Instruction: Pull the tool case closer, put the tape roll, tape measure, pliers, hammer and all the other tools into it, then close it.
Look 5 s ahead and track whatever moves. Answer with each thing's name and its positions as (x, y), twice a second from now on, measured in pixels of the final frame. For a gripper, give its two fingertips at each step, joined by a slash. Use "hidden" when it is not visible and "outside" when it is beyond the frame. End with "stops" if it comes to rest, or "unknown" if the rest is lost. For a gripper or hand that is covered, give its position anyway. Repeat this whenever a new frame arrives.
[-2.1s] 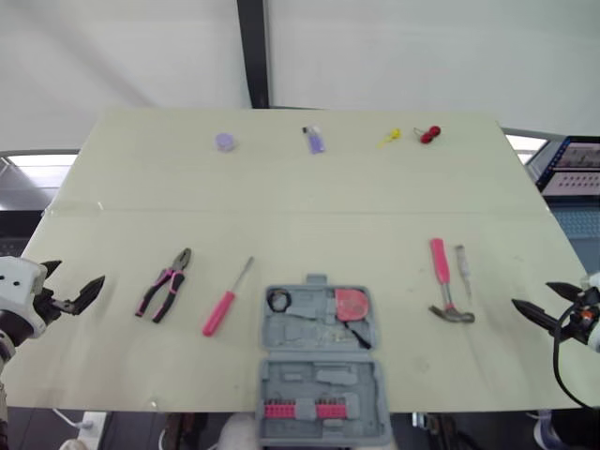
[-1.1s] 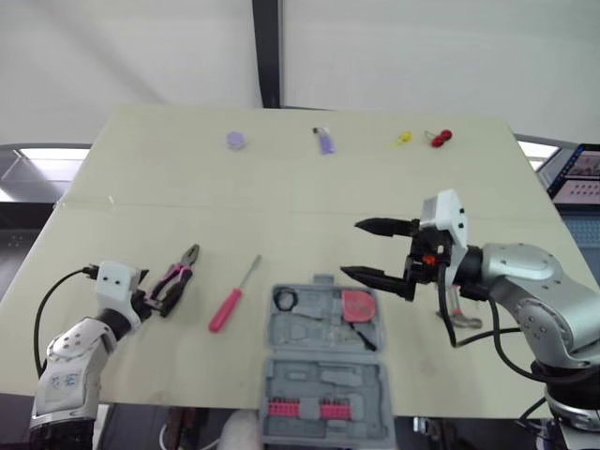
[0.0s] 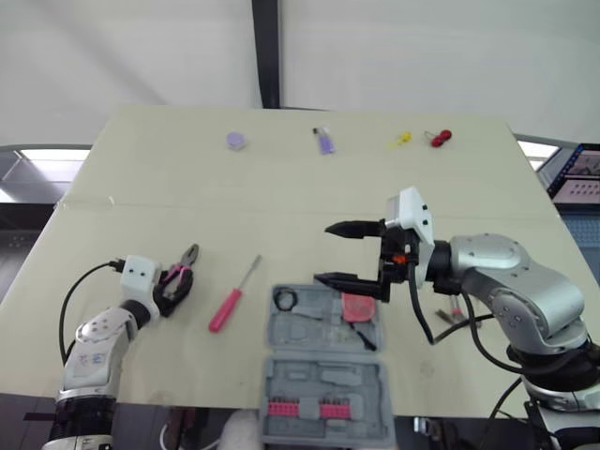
pink and black pliers: (174, 280) (203, 263) (267, 260) (282, 266) (281, 266) (295, 286) (308, 309) (313, 325) (309, 324) (307, 329) (305, 328)
left gripper: (171, 270)/(190, 274) (202, 254)/(218, 265) (272, 246)/(279, 267) (291, 251)/(294, 278) (289, 249)/(291, 281) (260, 278)/(264, 322) (238, 307)/(246, 356) (233, 321)/(246, 370) (238, 315)/(250, 365) stops
right gripper: (324, 230)/(313, 276) (316, 220)/(308, 268) (300, 226)/(298, 274) (298, 244)/(298, 282) (299, 255)/(299, 275) (316, 278)/(317, 291) (330, 300)/(330, 312) (334, 317)/(334, 328) (331, 317)/(331, 328) (328, 321)/(328, 333) (327, 319)/(327, 332)

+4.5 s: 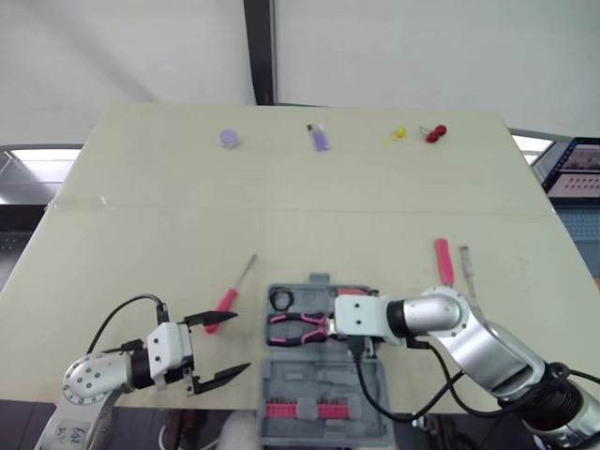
left gripper: (238, 314)/(251, 363) (239, 315)/(252, 363) (240, 315)/(253, 363) (241, 313)/(254, 361) (243, 309)/(256, 356) (246, 306)/(260, 352) (248, 303)/(262, 349) (231, 292)/(248, 334) (144, 258)/(176, 283) (78, 272)/(118, 282) (196, 309)/(209, 314)
right gripper: (328, 321)/(328, 333) (327, 319)/(327, 332) (326, 319)/(326, 331) (328, 312)/(329, 338) (326, 306)/(327, 343) (312, 315)/(314, 330) (305, 320)/(307, 325) (330, 311)/(327, 320) (458, 276)/(435, 295) (561, 299)/(524, 305) (463, 322)/(450, 331)

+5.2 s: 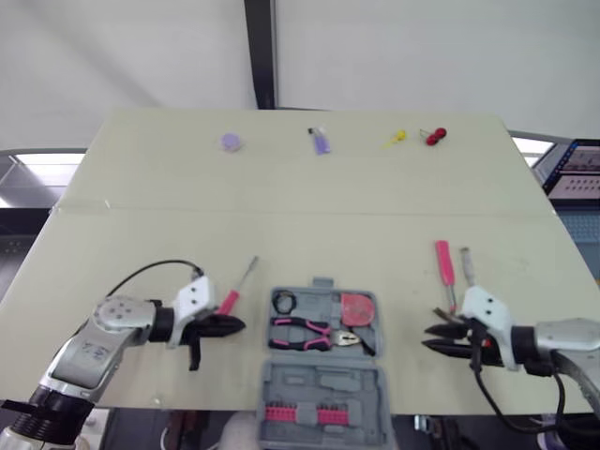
pink and black pliers: (308, 335) (315, 336) (316, 319) (316, 302) (316, 290) stops
grey tool case: (324, 368) (330, 368) (330, 350) (329, 331) (329, 317) stops
left gripper: (244, 323)/(246, 327) (268, 357)/(269, 362) (272, 338)/(273, 342) (277, 318)/(278, 322) (280, 304)/(281, 307) stops
right gripper: (424, 331)/(421, 342) (389, 360)/(388, 364) (384, 342)/(383, 345) (379, 324)/(378, 327) (375, 311)/(374, 314) stops

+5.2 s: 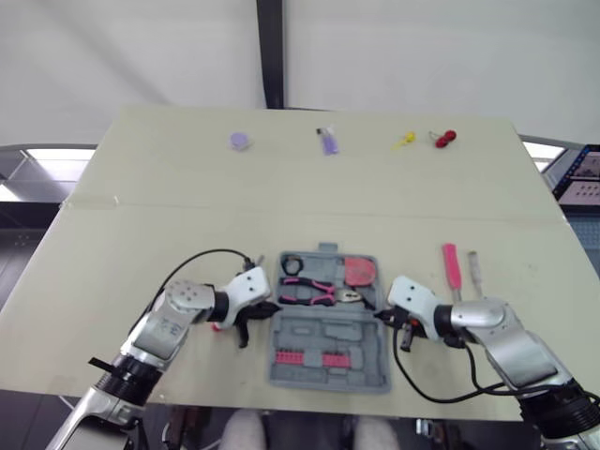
clear tester screwdriver: (476, 277) (476, 277) (476, 276) (472, 275) (469, 274) (469, 274) (470, 274) (471, 274) (471, 274) (469, 274) (463, 273)
left gripper: (280, 307)/(281, 310) (279, 307)/(280, 310) (262, 304)/(266, 309) (180, 292)/(198, 300) (98, 280)/(130, 291) (109, 260)/(142, 275) (181, 242)/(208, 265) (308, 237)/(326, 277) (385, 229)/(402, 277) (379, 228)/(397, 274) (362, 229)/(379, 276)
right gripper: (374, 314)/(373, 317) (380, 314)/(379, 316) (401, 312)/(397, 315) (480, 307)/(461, 313) (559, 303)/(525, 310) (571, 291)/(535, 300) (519, 269)/(484, 281) (489, 270)/(469, 272) (482, 276)/(468, 274) (477, 276)/(460, 272) (464, 273)/(456, 272)

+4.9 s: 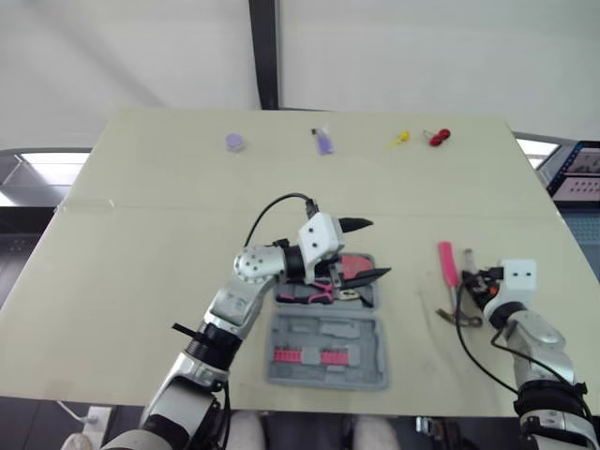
clear tester screwdriver: (472, 275) (439, 269) (406, 264) (321, 312) (307, 317) stops
left gripper: (374, 222)/(392, 268) (330, 248)/(342, 296) (285, 274)/(293, 324) (237, 314)/(258, 365) (234, 323)/(259, 370) (231, 320)/(258, 365) (229, 316)/(257, 359) (228, 314)/(256, 355) stops
right gripper: (472, 275)/(464, 273) (441, 267)/(434, 271) (410, 260)/(404, 268) (327, 306)/(327, 318) (312, 313)/(312, 321) (309, 314)/(309, 321) (306, 315)/(306, 322) (304, 315)/(304, 323) (302, 316)/(302, 323) stops

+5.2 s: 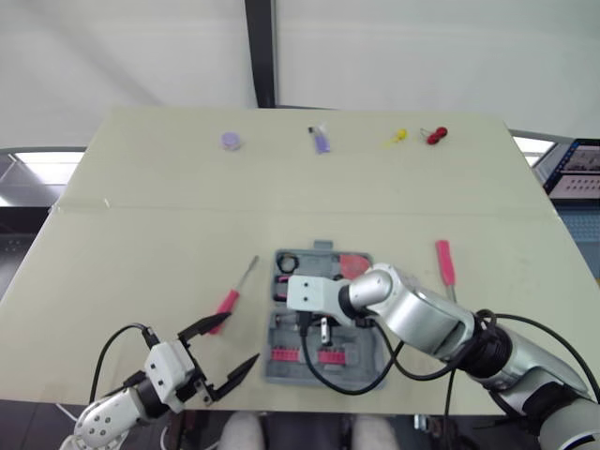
left gripper: (232, 312)/(260, 353) (232, 312)/(262, 353) (235, 309)/(264, 351) (237, 305)/(265, 346) (237, 304)/(265, 344) (237, 303)/(265, 343) (237, 302)/(265, 341) (235, 297)/(263, 333) (141, 260)/(174, 278) (227, 283)/(248, 319) (271, 315)/(286, 363)
right gripper: (299, 316)/(299, 323) (297, 312)/(297, 327) (307, 315)/(307, 323) (315, 314)/(316, 320) (319, 317)/(320, 323) (322, 321)/(323, 326) (321, 320)/(322, 325) (321, 298)/(322, 302) (477, 271)/(450, 287) (383, 267)/(369, 295) (312, 312)/(313, 318)

